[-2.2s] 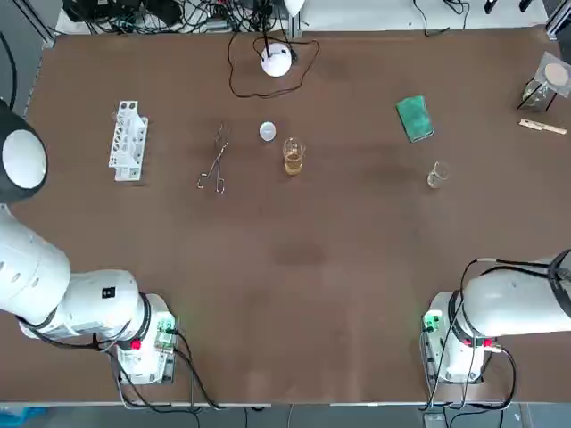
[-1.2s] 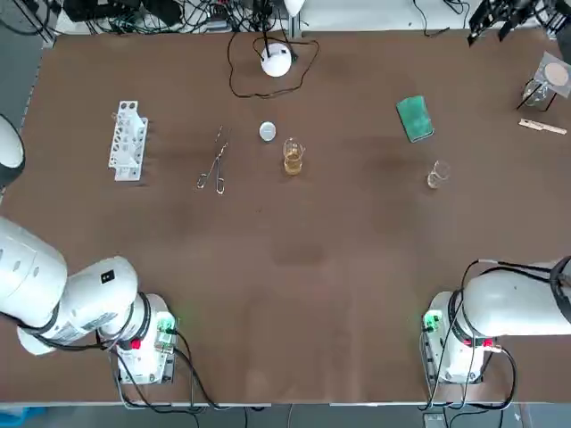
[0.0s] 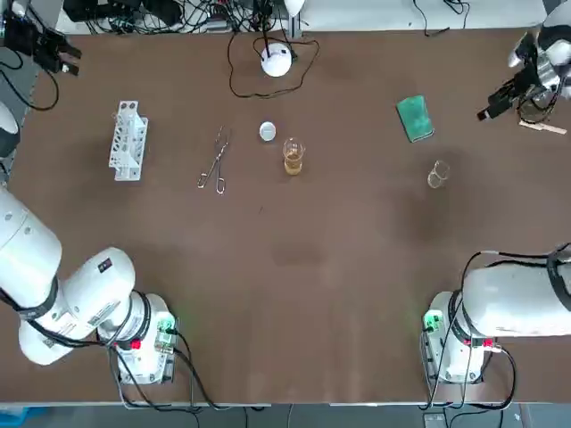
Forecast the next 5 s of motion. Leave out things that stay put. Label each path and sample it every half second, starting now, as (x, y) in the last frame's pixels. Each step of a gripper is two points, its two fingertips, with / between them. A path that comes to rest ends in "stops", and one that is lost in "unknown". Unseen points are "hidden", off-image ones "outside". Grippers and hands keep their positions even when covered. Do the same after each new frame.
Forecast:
left gripper: (81, 54)/(78, 71) (91, 71)/(87, 91) (101, 88)/(97, 111) (112, 105)/(106, 131) (122, 110)/(118, 135) (128, 114)/(124, 132) (128, 114)/(126, 130) (128, 116)/(127, 128) (128, 118)/(126, 125) (126, 115)/(124, 122) (119, 104)/(117, 111)
right gripper: (489, 100)/(478, 118) (477, 118)/(472, 139) (465, 136)/(465, 160) (453, 154)/(459, 181) (449, 161)/(456, 189) (445, 161)/(453, 189) (440, 160)/(447, 189) (437, 162)/(444, 191) (434, 164)/(441, 193) (427, 168)/(435, 197) (426, 169)/(435, 198)

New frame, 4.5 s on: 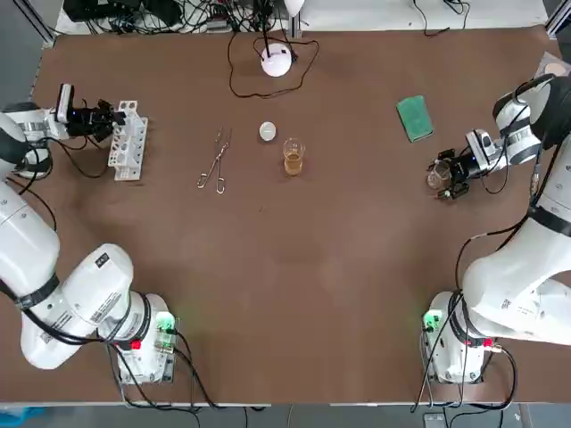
clear glass test tube: (120, 124) (118, 117) (115, 110) (117, 100) (144, 93) (175, 92) (207, 92) (225, 98) (240, 105) (254, 118) (263, 128)
small clear glass beaker: (438, 175) (438, 175) (438, 175) (438, 175) (438, 175) (439, 174) (439, 174) (439, 174) (440, 173) (438, 171) (429, 165)
left gripper: (126, 115)/(124, 122) (119, 104)/(117, 111) (114, 96)/(113, 104) (116, 84)/(115, 92) (146, 73)/(143, 82) (182, 77)/(179, 86) (218, 81)/(215, 89) (238, 90)/(235, 98) (252, 100)/(250, 109) (265, 114)/(264, 122) (274, 124)/(273, 132)
right gripper: (427, 168)/(435, 197) (426, 169)/(435, 198) (426, 169)/(435, 198) (425, 170)/(433, 197) (425, 170)/(433, 196) (425, 171)/(432, 193) (425, 171)/(432, 190) (426, 172)/(432, 188) (427, 172)/(433, 187) (426, 169)/(432, 185) (418, 163)/(423, 179)

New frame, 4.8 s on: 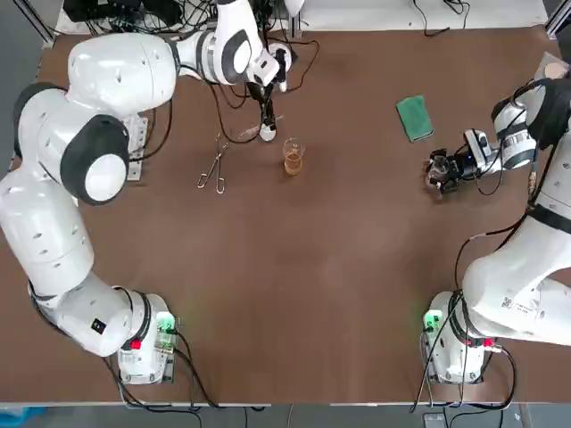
clear glass test tube: (262, 126) (264, 132) (265, 138) (265, 139) (265, 140) (269, 142) stops
small clear glass beaker: (437, 169) (417, 159) (397, 148) (387, 144) (381, 141) stops
left gripper: (272, 122)/(271, 130) (276, 128)/(274, 136) (279, 134)/(278, 142) (281, 135)/(280, 143) (283, 136)/(281, 144) (283, 142)/(280, 150) (285, 144)/(283, 152) stops
right gripper: (426, 167)/(431, 184) (406, 157)/(411, 172) (386, 146)/(391, 161) (377, 142)/(382, 156) (371, 139)/(376, 153) stops

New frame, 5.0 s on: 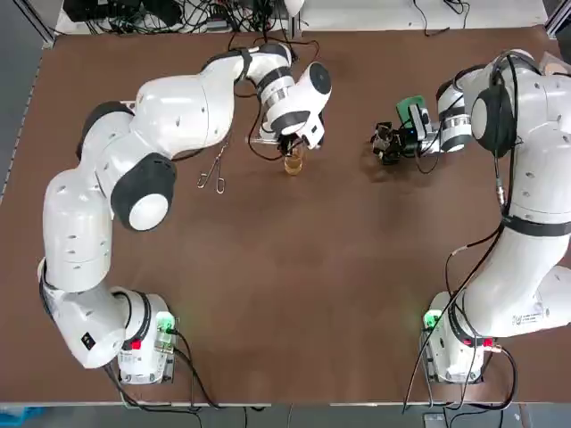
clear glass test tube: (273, 142) (274, 143) (269, 136) (269, 135) (269, 135) (271, 137) (275, 139) (275, 135) (275, 128) (251, 96) (207, 55)
small clear glass beaker: (380, 141) (380, 140) (376, 139) (370, 138) (365, 137) (362, 137) (361, 136) (360, 136) (360, 136) (359, 134) (352, 131)
left gripper: (288, 145)/(285, 154) (289, 147)/(285, 156) (285, 140)/(282, 149) (286, 142)/(282, 151) (287, 144)/(283, 153) (287, 147)/(282, 155) (286, 149)/(283, 157) (287, 146)/(284, 154) (289, 140)/(285, 148) (268, 102)/(264, 110) (225, 59)/(223, 67)
right gripper: (370, 139)/(375, 153) (370, 139)/(375, 153) (366, 138)/(369, 152) (360, 138)/(364, 151) (354, 137)/(358, 151) (351, 137)/(354, 149) (350, 136)/(353, 148) (349, 135)/(352, 148) (349, 135)/(352, 147) (348, 134)/(351, 146) (341, 131)/(343, 144)

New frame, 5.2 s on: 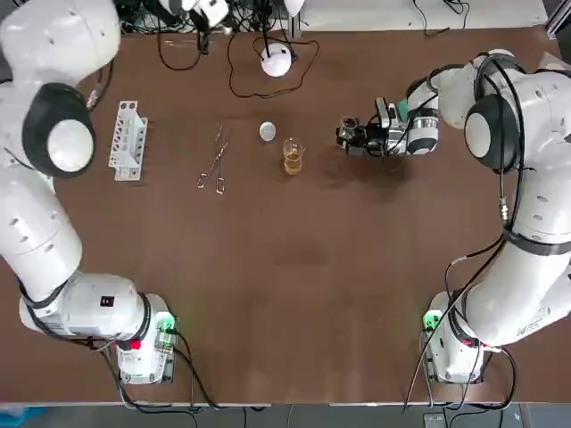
clear glass test tube: (188, 42) (157, 52) (125, 62) (125, 80) (123, 95) (113, 99) (112, 103) (113, 107) (114, 111) (117, 117) (118, 120)
small clear glass beaker: (347, 129) (328, 128) (309, 128) (301, 130) (296, 137) (294, 145) (294, 147) (294, 148) (294, 148) (294, 145) (293, 143)
left gripper: (206, 46)/(204, 54) (172, 52)/(170, 60) (138, 57)/(135, 66) (135, 69)/(131, 79) (129, 82)/(126, 91) (116, 84)/(114, 93) (114, 88)/(112, 97) (114, 92)/(113, 101) (115, 96)/(113, 105) (119, 104)/(117, 113) (120, 108)/(119, 116)
right gripper: (336, 130)/(338, 143) (318, 130)/(318, 141) (300, 129)/(298, 140) (291, 133)/(289, 142) (286, 140)/(284, 147) (283, 148)/(281, 154) (283, 149)/(281, 155) (284, 149)/(281, 155) (285, 148)/(281, 155) (286, 144)/(280, 151) (286, 140)/(280, 148)

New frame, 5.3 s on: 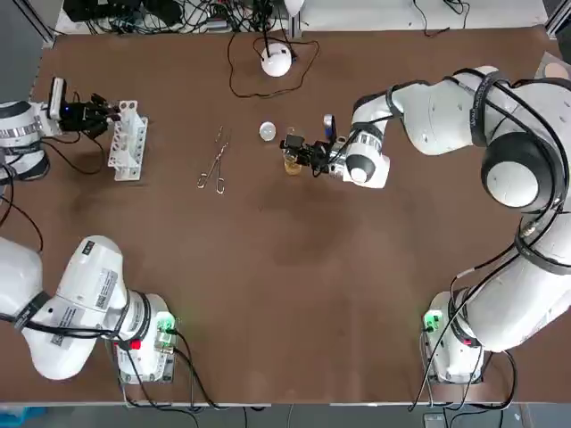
small clear glass beaker: (293, 142) (293, 141) (293, 140) (292, 139) (292, 139) (292, 138) (292, 138) (293, 138) (293, 138) (294, 130) (295, 122)
right gripper: (286, 137)/(280, 146) (286, 135)/(280, 145) (287, 134)/(280, 144) (287, 131)/(280, 142) (287, 129)/(280, 139) (288, 126)/(280, 138) (289, 126)/(281, 138) (289, 127)/(281, 138) (289, 126)/(281, 138) (289, 119)/(282, 132) (290, 113)/(283, 125)

